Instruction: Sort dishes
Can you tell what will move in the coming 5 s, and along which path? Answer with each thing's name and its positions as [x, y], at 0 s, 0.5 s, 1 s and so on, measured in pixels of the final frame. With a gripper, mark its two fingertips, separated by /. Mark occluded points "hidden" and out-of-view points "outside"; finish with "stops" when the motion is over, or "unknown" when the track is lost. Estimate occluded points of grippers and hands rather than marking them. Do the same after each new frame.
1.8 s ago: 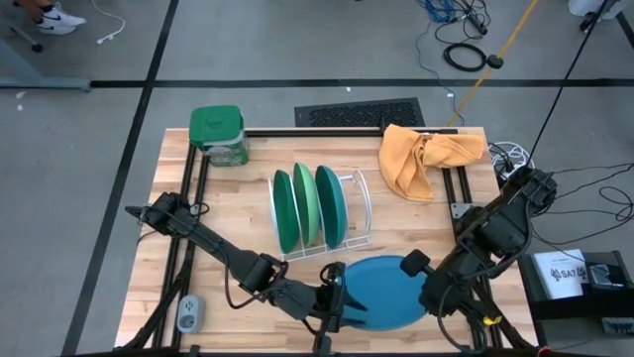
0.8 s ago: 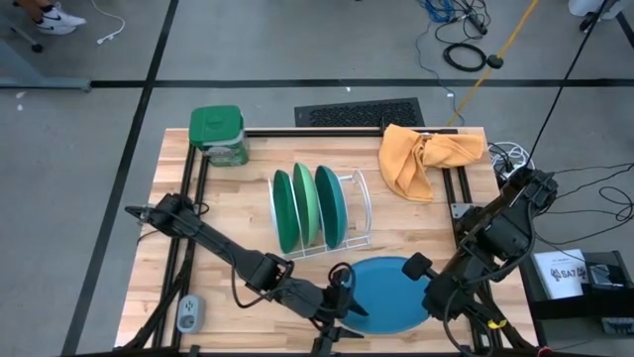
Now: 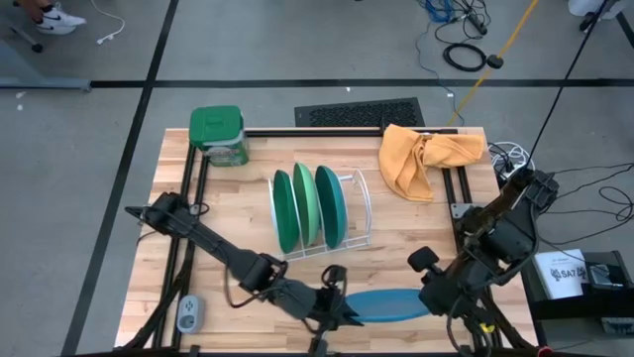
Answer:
blue plate: [386, 305] [375, 297] [368, 295] [363, 261] [361, 210] [366, 171] [361, 159] [344, 156] [350, 165] [358, 176] [356, 180]
robot's left gripper: [364, 325]/[364, 325] [346, 313]/[346, 314] [334, 316]/[334, 317] [318, 297]/[318, 297] [322, 249]/[322, 250] [338, 199]/[338, 200] [339, 172]/[339, 172] [337, 169]/[338, 169] [349, 180]/[349, 180] [363, 194]/[363, 194] [363, 199]/[363, 199]
robot's right gripper: [434, 315]/[426, 305] [437, 306]/[428, 291] [440, 309]/[433, 294] [442, 314]/[436, 298] [436, 309]/[430, 293] [427, 304]/[423, 288] [413, 300]/[412, 284] stops

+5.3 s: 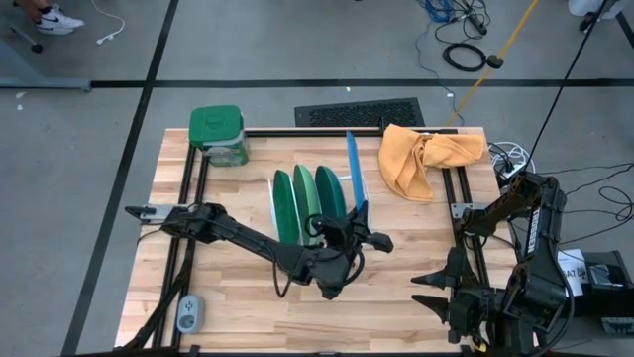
blue plate: [356, 182] [355, 186] [355, 190] [360, 190] [353, 196] [356, 200] stops
robot's left gripper: [365, 199]/[365, 200] [366, 202]/[367, 202] [366, 205]/[367, 205] [368, 205]/[370, 205] [375, 205]/[382, 207] [372, 205]/[385, 210] [372, 222]/[385, 232] [351, 266]/[351, 266] [329, 265]/[330, 265] [292, 234]/[292, 234] [265, 219]/[265, 219]
robot's right gripper: [412, 296]/[412, 281] [412, 296]/[412, 281] [412, 295]/[412, 280] [412, 296]/[412, 281] [412, 296]/[412, 281] [413, 297]/[412, 282] [420, 301]/[420, 286] [425, 305]/[425, 292] [425, 298]/[425, 298] [422, 277]/[422, 277] [426, 233]/[426, 233]

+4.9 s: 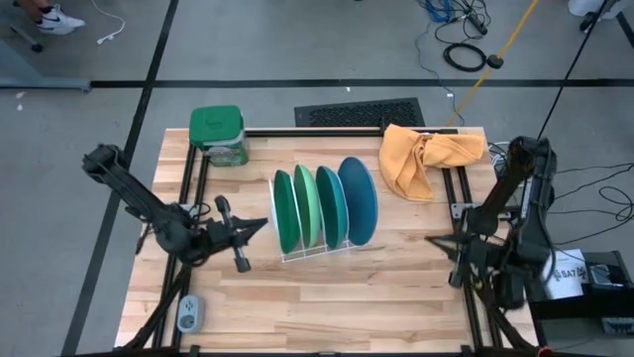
robot's left gripper: [269, 221]/[269, 221] [252, 208]/[252, 208] [263, 220]/[263, 220] [262, 209]/[262, 209] [254, 212]/[254, 212] [253, 214]/[253, 214] [253, 215]/[253, 215] [254, 217]/[254, 217] [253, 233]/[253, 233] stops
robot's right gripper: [426, 239]/[426, 239] [426, 251]/[426, 251] [392, 255]/[392, 255] [396, 221]/[396, 221] [412, 215]/[412, 215] [403, 219]/[403, 219] stops

